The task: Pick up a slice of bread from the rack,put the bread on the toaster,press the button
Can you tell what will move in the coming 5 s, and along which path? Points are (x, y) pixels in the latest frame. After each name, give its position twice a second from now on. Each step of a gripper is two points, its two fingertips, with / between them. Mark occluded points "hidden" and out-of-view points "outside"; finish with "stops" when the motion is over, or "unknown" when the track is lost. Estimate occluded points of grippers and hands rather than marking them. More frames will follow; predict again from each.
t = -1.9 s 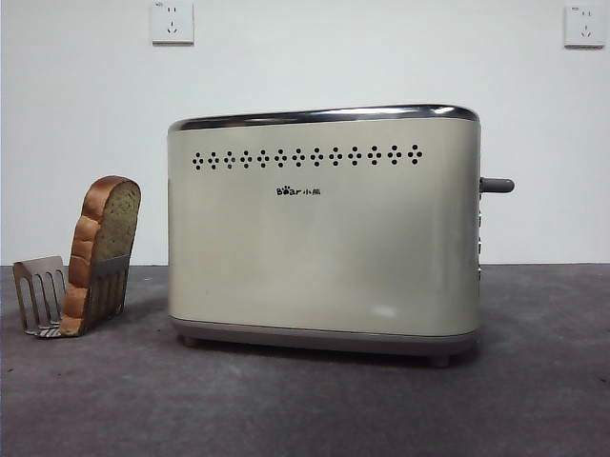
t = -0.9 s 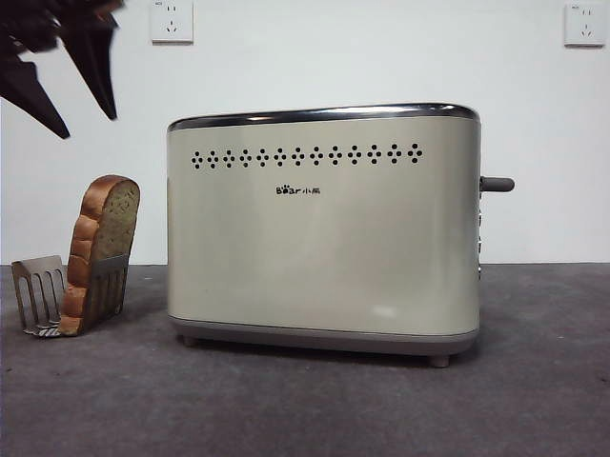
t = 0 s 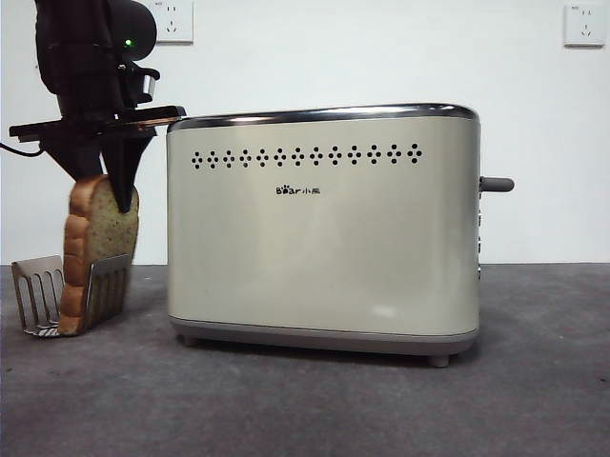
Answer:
slice of bread: (99, 253) (92, 176) (134, 32) (232, 5) (279, 10) (292, 41) (296, 64) (306, 87) (309, 112) (317, 116) (317, 119)
left gripper: (99, 208)/(125, 211) (92, 139)/(112, 144) outside outside outside outside (291, 44)/(297, 40) (303, 62)/(310, 59) (307, 89)/(313, 87) (316, 92)/(323, 90) (317, 95)/(337, 93)

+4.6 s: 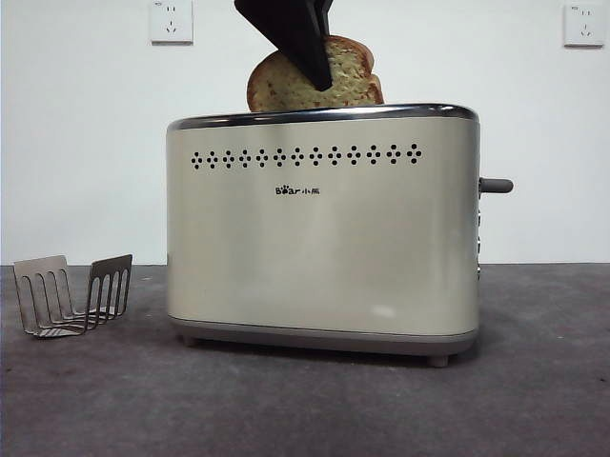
slice of bread: (318, 115) (316, 119) (315, 121) (313, 123) (304, 134) (303, 160) (303, 171) (303, 171) (303, 171) (306, 161) (315, 147)
grey toaster lever: (497, 185) (496, 187) (496, 189) (496, 193) (496, 206) (495, 238) (495, 253) (495, 256) (495, 257) (495, 233) (496, 211)
left gripper: (318, 91)/(326, 89) (317, 96)/(338, 94) outside outside outside outside outside outside outside outside outside
right gripper: outside outside (531, 91)/(535, 97) (509, 150)/(513, 155) (491, 192)/(496, 198) (490, 224)/(494, 230) (490, 240)/(495, 245) (490, 243)/(495, 249) (490, 244)/(495, 249) (496, 220)/(501, 225) (510, 99)/(515, 104)

